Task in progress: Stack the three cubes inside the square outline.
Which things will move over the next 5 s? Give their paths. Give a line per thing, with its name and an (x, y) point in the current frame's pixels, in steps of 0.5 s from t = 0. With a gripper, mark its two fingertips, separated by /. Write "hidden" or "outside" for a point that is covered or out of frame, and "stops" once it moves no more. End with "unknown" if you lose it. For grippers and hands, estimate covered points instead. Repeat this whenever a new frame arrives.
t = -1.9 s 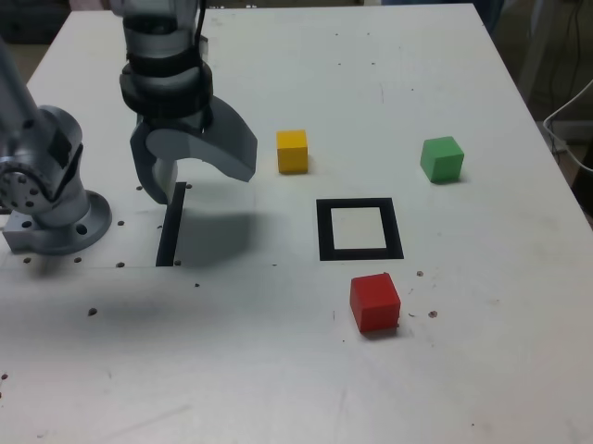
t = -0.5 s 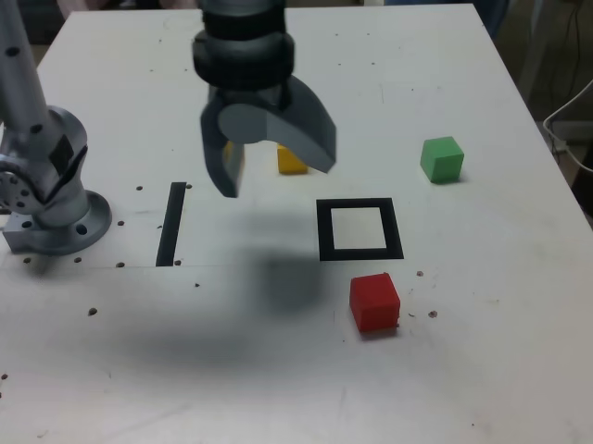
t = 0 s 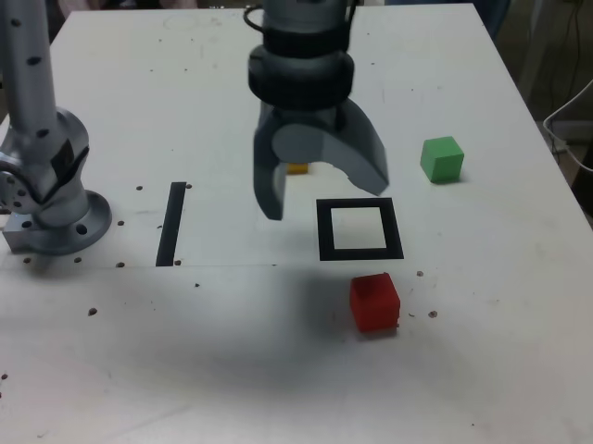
red cube: (374, 302) (374, 302) (374, 302) (374, 302) (371, 300) (367, 297) (364, 273) (370, 222) (357, 205) (357, 206) (361, 209)
gripper: (377, 213)/(285, 206) (414, 249)/(319, 241) (431, 288)/(343, 279) (420, 307)/(342, 298) (397, 316)/(347, 310) (372, 311)/(353, 309) (361, 284)/(345, 283) (371, 222)/(357, 220) (358, 214)/(344, 212) (365, 213)/(345, 212) (410, 220)/(339, 213)

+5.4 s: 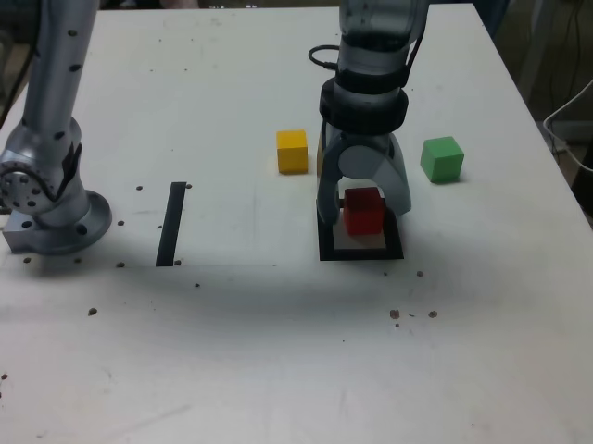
yellow cube: (292, 152) (292, 152) (292, 152) (292, 152) (292, 152) (292, 152) (293, 151) (293, 151) (294, 147) (307, 144) (328, 143)
gripper: (415, 218)/(335, 211) (414, 207)/(333, 201) (411, 178)/(328, 172) (369, 117)/(293, 113) (325, 133)/(254, 126) (330, 150)/(267, 146) (311, 157)/(268, 153) (318, 170)/(278, 166) (311, 162)/(281, 158) (310, 149)/(284, 146) (341, 155)/(311, 151)

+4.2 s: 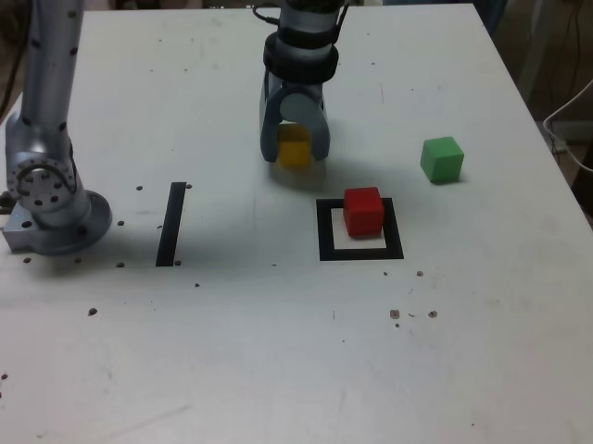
yellow cube: (294, 144) (315, 143) (336, 142) (354, 168) (360, 175) (364, 176) (368, 184) stops
gripper: (306, 159)/(281, 156) (318, 138)/(291, 134) (353, 161)/(322, 155) (370, 187)/(336, 181) (374, 191)/(344, 186) (378, 193)/(347, 188) (388, 203)/(349, 197) (392, 205)/(347, 198) (419, 204)/(341, 191) (400, 177)/(318, 170) (393, 144)/(309, 131)

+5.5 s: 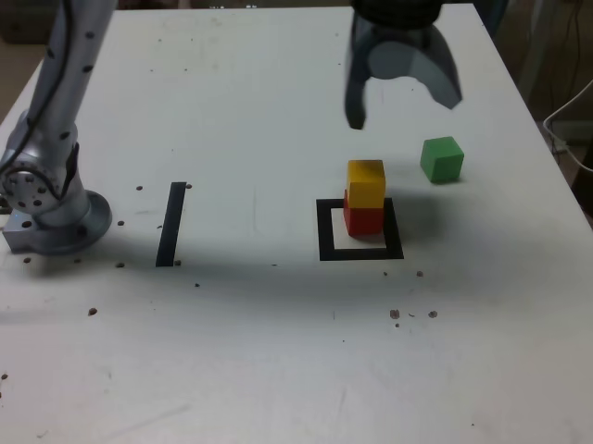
green cube: (442, 159) (442, 159) (442, 159) (442, 159) (441, 159) (440, 159) (429, 137) (378, 94) (342, 107) (350, 129) (358, 141)
gripper: (443, 126)/(362, 116) (483, 146)/(407, 140) (480, 160)/(412, 155) (474, 166)/(416, 162) (463, 169)/(420, 166) (434, 166)/(423, 165) (422, 146)/(413, 146) (378, 103)/(368, 102) (338, 117)/(328, 116) (346, 138)/(336, 137) (359, 151)/(348, 150)

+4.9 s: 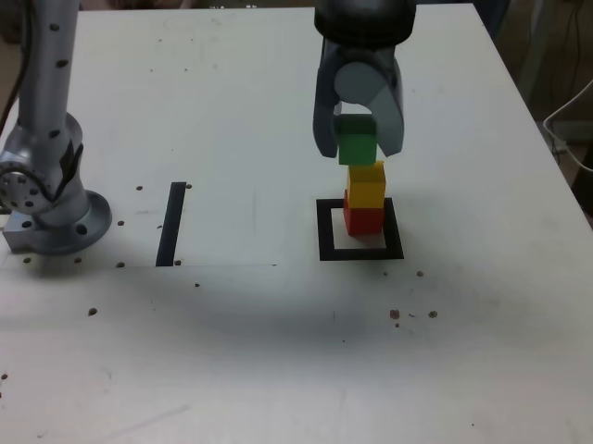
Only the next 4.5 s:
green cube: (357, 140) (365, 148) stops
gripper: (356, 149)/(345, 148) (369, 159)/(359, 158) (365, 160)/(355, 159) (376, 163)/(355, 161) (433, 164)/(348, 156) (429, 161)/(344, 152) (412, 147)/(325, 137) (356, 140)/(266, 129) (286, 179)/(203, 162) (222, 208)/(142, 191)

